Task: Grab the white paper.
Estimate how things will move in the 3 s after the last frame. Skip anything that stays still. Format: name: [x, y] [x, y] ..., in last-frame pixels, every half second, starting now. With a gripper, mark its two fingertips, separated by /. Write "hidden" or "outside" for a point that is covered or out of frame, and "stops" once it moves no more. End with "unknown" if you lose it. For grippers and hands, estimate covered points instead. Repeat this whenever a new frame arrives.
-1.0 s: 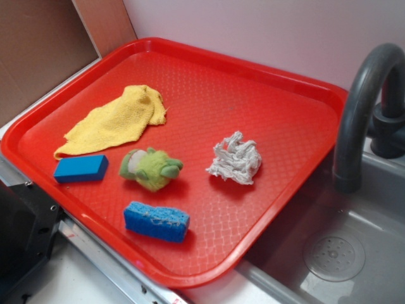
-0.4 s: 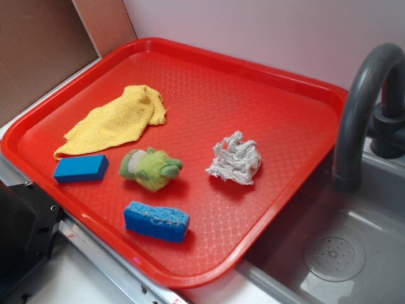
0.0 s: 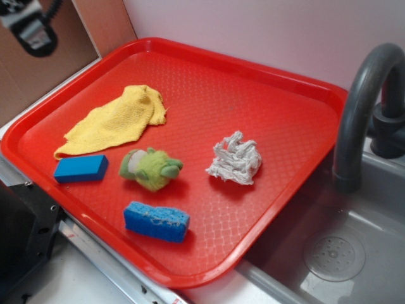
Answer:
crumpled white paper: [235, 160] [235, 160] [235, 160] [235, 162] [230, 160] [218, 137] [206, 113]
robot's right gripper: [40, 20]/[55, 49] [159, 46]/[151, 86] [221, 94]/[205, 132] [244, 132]/[228, 167] [259, 155]/[243, 187] [253, 160]/[247, 178] [213, 112]/[213, 124]

